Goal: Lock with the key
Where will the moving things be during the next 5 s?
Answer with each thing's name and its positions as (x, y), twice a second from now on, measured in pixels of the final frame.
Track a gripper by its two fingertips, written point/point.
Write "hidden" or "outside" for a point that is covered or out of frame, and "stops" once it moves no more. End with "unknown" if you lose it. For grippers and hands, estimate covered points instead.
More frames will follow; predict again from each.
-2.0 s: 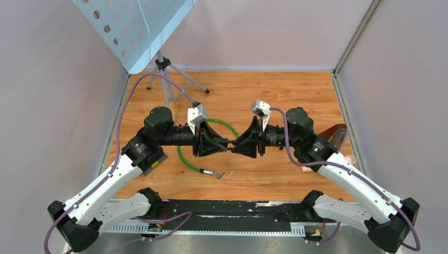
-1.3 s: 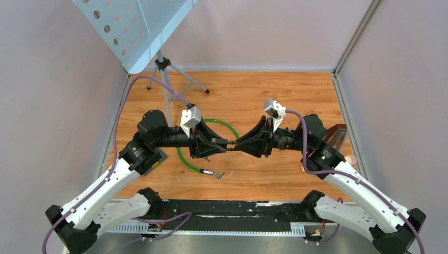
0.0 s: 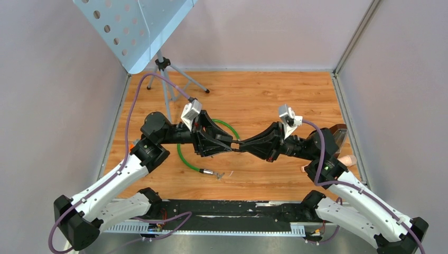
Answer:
black padlock: (229, 144) (229, 143) (229, 142) (228, 141) (228, 142) (227, 140) (224, 136) (222, 130) stops
black-headed key bunch: (212, 152) (212, 150) (211, 150) (210, 150) (210, 150) (209, 149) (209, 146) (208, 141) (208, 142) (211, 146) (214, 145)
robot's left gripper: (232, 138)/(232, 148) (232, 138)/(232, 144) (230, 138)/(232, 143) (229, 136)/(230, 141) (229, 137)/(230, 142) (228, 137)/(229, 142) (228, 133)/(228, 138) (227, 127)/(229, 131) (226, 126)/(228, 129) (226, 131)/(229, 132) (227, 125)/(228, 124)
robot's right gripper: (240, 145)/(240, 144) (240, 143)/(240, 141) (246, 146)/(250, 131) (241, 146)/(243, 142) (241, 146)/(242, 141) (237, 143)/(237, 142) (232, 138)/(232, 137) (227, 129)/(227, 129) (228, 128)/(229, 127) (235, 129)/(243, 124) (233, 125)/(239, 124)

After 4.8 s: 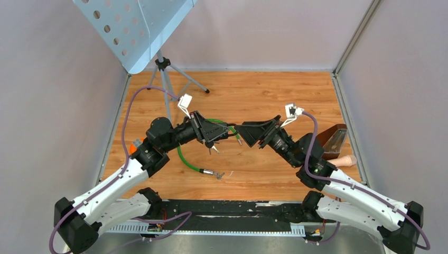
black padlock: (224, 131) (224, 128) (224, 130) (228, 134) (234, 139) (235, 143) (245, 138) (257, 122) (266, 123) (262, 125) (260, 124)
black-headed key bunch: (212, 145) (216, 144) (212, 144) (217, 147) (219, 155) (219, 159) (218, 159) (223, 146) (244, 120) (250, 122) (247, 123)
robot's left gripper: (226, 127)/(228, 127) (229, 124)/(230, 122) (226, 125)/(228, 125) (218, 131)/(226, 144) (224, 147)/(226, 156) (228, 152)/(228, 153) (225, 156)/(225, 156) (229, 140)/(229, 140) (249, 110)/(249, 110) (258, 117)/(260, 118) (245, 111)/(257, 114)
robot's right gripper: (235, 126)/(243, 123) (232, 123)/(234, 123) (233, 122)/(234, 122) (235, 129)/(235, 129) (242, 133)/(242, 133) (242, 136)/(242, 135) (253, 134)/(254, 133) (256, 113)/(257, 113) (275, 114)/(276, 115) (265, 117)/(266, 118) (263, 114)/(268, 118)

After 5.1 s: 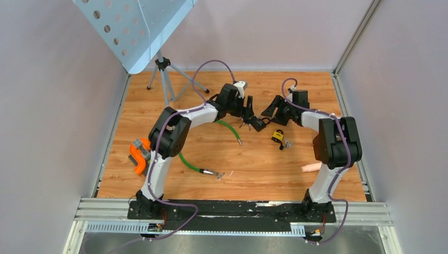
small silver keys: (219, 175) (219, 175) (219, 175) (219, 175) (222, 176) (217, 175) (211, 177) (206, 180) (200, 180) (195, 176) (193, 175)
robot's left gripper: (241, 111)/(253, 114) (205, 100)/(223, 102) (172, 120)/(193, 120) (163, 128)/(183, 128) (160, 138)/(180, 135) (168, 149)/(185, 142) (187, 158)/(194, 153) (191, 152)/(191, 152) (193, 149)/(194, 149) (196, 141)/(197, 141) (197, 142)/(198, 143)
robot's right gripper: (263, 113)/(271, 119) (256, 105)/(271, 108) (209, 160)/(220, 150) (198, 175)/(203, 166) (202, 168)/(203, 167) (195, 163)/(197, 161) (193, 164)/(194, 162) (191, 165)/(194, 162) (211, 148)/(225, 141) (231, 149)/(246, 147) (226, 150)/(236, 150)

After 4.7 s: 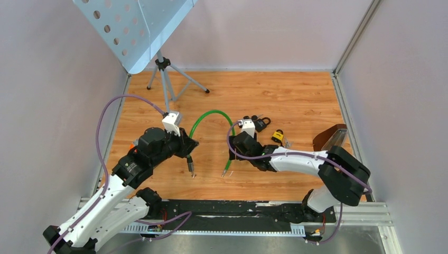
green cable lock: (211, 140) (211, 140) (211, 138) (215, 130) (219, 124) (226, 117) (234, 115) (245, 122) (250, 125) (241, 117) (236, 111)
small silver keys: (193, 175) (194, 175) (195, 175) (200, 171) (205, 164) (209, 150) (213, 144) (216, 156) (223, 160) (224, 152) (221, 150)
robot's left gripper: (197, 142)/(198, 142) (196, 142)/(197, 142) (196, 140)/(197, 140) (198, 137)/(199, 137) (205, 132)/(206, 133) (205, 131)/(206, 132) (202, 133)/(208, 137) (205, 130)/(213, 142) (215, 134)/(220, 150) (223, 138)/(228, 153) (221, 136)/(222, 139)
robot's right gripper: (230, 151)/(244, 149) (226, 152)/(234, 151) (225, 156)/(228, 156) (223, 150)/(224, 150) (223, 139)/(224, 140) (228, 132)/(228, 132) (240, 118)/(240, 119) (239, 113)/(239, 114) (237, 118)/(237, 119) stops

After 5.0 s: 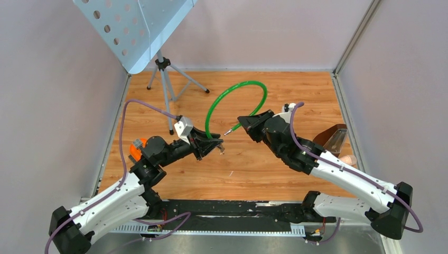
green cable lock: (236, 111) (232, 106) (228, 102) (226, 101) (224, 101) (227, 103) (229, 104) (231, 103) (235, 105) (238, 111) (237, 121)
robot's left gripper: (221, 136)/(222, 139) (218, 129)/(219, 130) (220, 129)/(221, 130) (220, 129)/(222, 130) (218, 127)/(219, 127) (219, 127)/(220, 128) (221, 130)/(223, 131) (220, 126)/(222, 127) (224, 129)/(225, 130) (221, 130)/(222, 131) (216, 136)/(218, 136)
robot's right gripper: (240, 118)/(240, 119) (239, 120)/(240, 121) (234, 119)/(235, 120) (232, 118)/(233, 119) (231, 118)/(232, 119) (231, 119)/(232, 120) (231, 120)/(232, 121) (233, 120)/(234, 121) (235, 124)/(236, 125) (237, 128)/(238, 130) (249, 143)/(250, 145)

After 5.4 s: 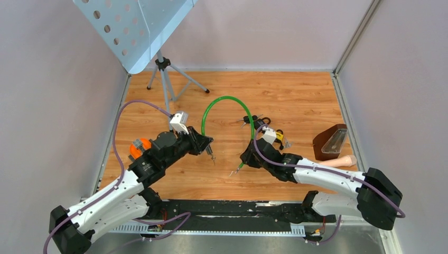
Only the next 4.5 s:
green cable lock: (228, 133) (221, 133) (219, 133) (218, 133) (218, 134) (215, 133) (207, 132) stops
small silver keys: (213, 159) (209, 161) (208, 161) hidden hidden hidden (205, 160) stops
robot's right gripper: (241, 157)/(246, 158) (229, 154)/(246, 155) (208, 163)/(216, 157) (202, 160)/(207, 155) (203, 159)/(204, 159) (206, 161)/(206, 160) (205, 169)/(208, 162) (202, 163)/(205, 157) (198, 159)/(201, 156) (199, 159)/(199, 159)

